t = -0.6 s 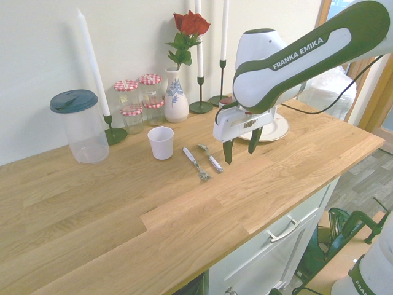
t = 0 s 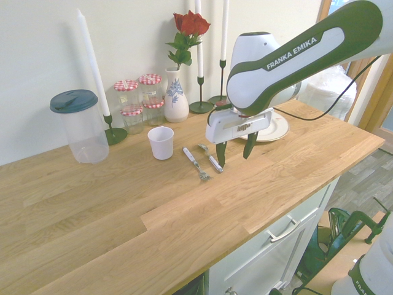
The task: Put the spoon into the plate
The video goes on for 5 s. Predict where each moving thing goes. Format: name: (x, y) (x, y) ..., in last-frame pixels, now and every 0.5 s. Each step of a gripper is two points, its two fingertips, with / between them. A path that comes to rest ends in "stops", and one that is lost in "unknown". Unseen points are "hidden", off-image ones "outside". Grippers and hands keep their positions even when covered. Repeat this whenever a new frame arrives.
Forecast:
spoon with white handle: (211, 158) (211, 158) (211, 158) (211, 158) (211, 158) (210, 158) (208, 159) (208, 156) (218, 141) (246, 118) (261, 115)
robot gripper: (222, 168)/(245, 159) (212, 168)/(235, 159) (205, 168)/(227, 159) (206, 167)/(228, 159) (207, 167)/(228, 159) (208, 166)/(222, 161) (209, 165)/(215, 163) (210, 164)/(214, 161) (220, 148)/(225, 146) (246, 125)/(252, 123) (262, 120)/(267, 118)

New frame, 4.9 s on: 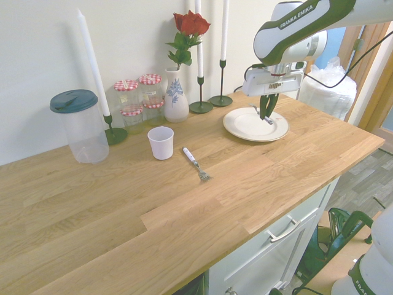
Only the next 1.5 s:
spoon with white handle: (262, 114) (260, 118) (258, 122) (257, 125)
robot gripper: (262, 119)/(267, 118) (261, 122)/(267, 121) (260, 125)/(266, 123) (259, 127)/(266, 126)

